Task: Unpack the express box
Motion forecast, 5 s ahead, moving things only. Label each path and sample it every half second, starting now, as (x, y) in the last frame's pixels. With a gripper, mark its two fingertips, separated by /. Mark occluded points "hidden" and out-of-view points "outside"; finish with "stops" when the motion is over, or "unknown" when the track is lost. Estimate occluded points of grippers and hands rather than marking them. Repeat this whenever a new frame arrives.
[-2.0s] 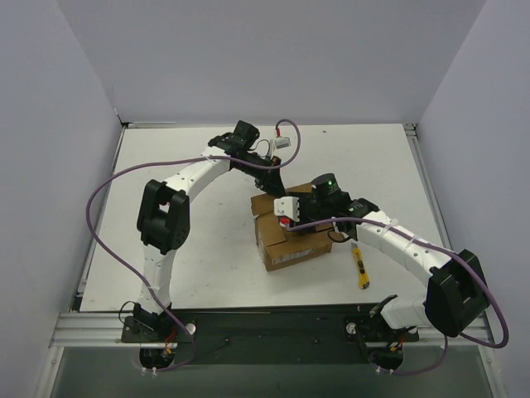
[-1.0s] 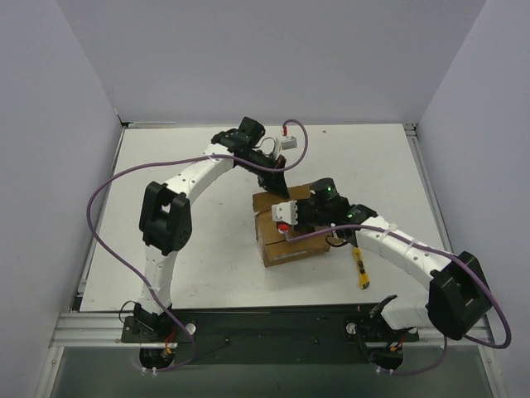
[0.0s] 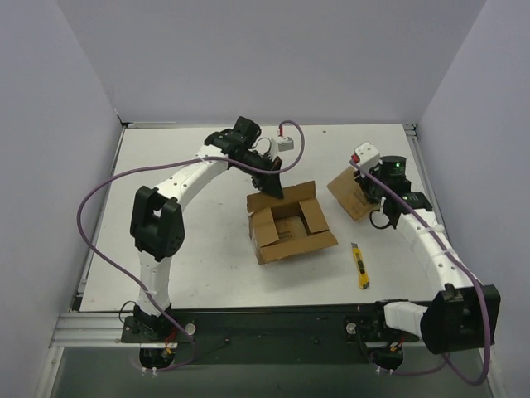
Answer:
large open cardboard box: (289, 226) (285, 226) (285, 226) (286, 223) (295, 206) (296, 205) (296, 205) (300, 212) (299, 218) stops
small cardboard box with loose flap: (354, 193) (364, 210) stops
small closed cardboard box: (290, 231) (286, 231) (286, 231) (287, 228) (294, 206) (294, 205) (294, 205) (301, 213) (301, 217) hidden hidden
robot's left gripper: (283, 196)/(283, 196) (270, 186)/(279, 198) (224, 219)/(224, 219) (252, 225)/(252, 225) (273, 162)/(277, 167) (240, 175)/(257, 177) (257, 201)/(270, 199) (267, 204)/(267, 204) (265, 215)/(265, 215) stops
robot's right gripper: (368, 188)/(374, 184) (325, 194)/(336, 186) (318, 197)/(327, 193) (323, 219)/(331, 216) (332, 230)/(339, 227) (334, 190)/(350, 185) (311, 188)/(322, 184) (290, 176)/(303, 163) (289, 220)/(297, 214) (286, 222)/(301, 214) (282, 224)/(297, 216)

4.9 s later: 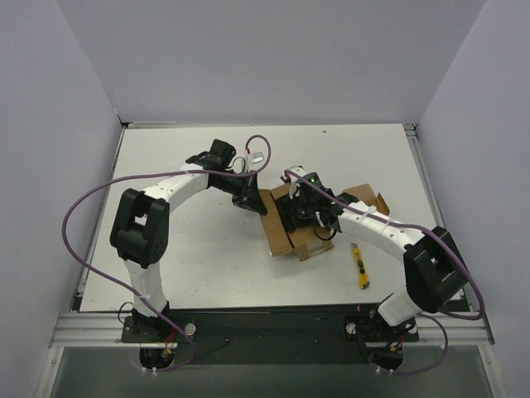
robot's right gripper: (283, 224)/(297, 216) (290, 218)/(299, 214) (285, 221)/(297, 215) (283, 223)/(298, 216) (283, 221)/(293, 215) (290, 216)/(294, 212) (301, 208)/(303, 206) (293, 214)/(299, 209) (288, 215)/(290, 214) (284, 200)/(286, 198) (285, 215)/(292, 210)

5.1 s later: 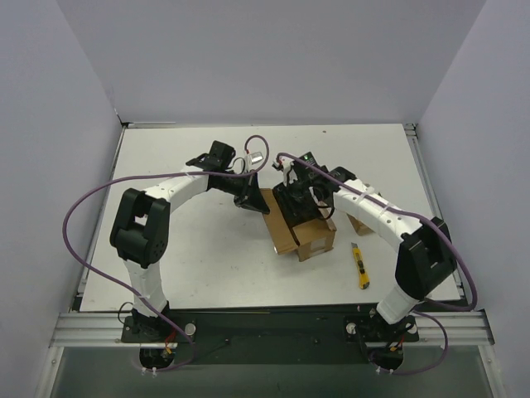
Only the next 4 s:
large open cardboard box: (301, 220) (301, 219) (299, 216) (295, 198) (267, 189) (250, 178) (245, 174) (243, 177) (242, 177)
small closed cardboard box: hidden hidden (301, 212) (287, 162) (321, 151) (334, 187) (329, 206) (323, 216) (320, 219)
robot's left gripper: (269, 212)/(269, 212) (269, 210)/(269, 210) (268, 207)/(268, 207) (262, 200)/(262, 200) (239, 188)/(239, 188) (221, 177)/(221, 177) (215, 180)/(221, 175) (198, 163)/(214, 160) (168, 143)/(189, 142)
robot's right gripper: (284, 216)/(293, 210) (285, 221)/(291, 217) (286, 206)/(288, 205) (295, 157)/(297, 156) (327, 140)/(329, 139) (331, 183)/(333, 182) (309, 203)/(335, 194) (332, 173)/(365, 165) (346, 189)/(380, 180)

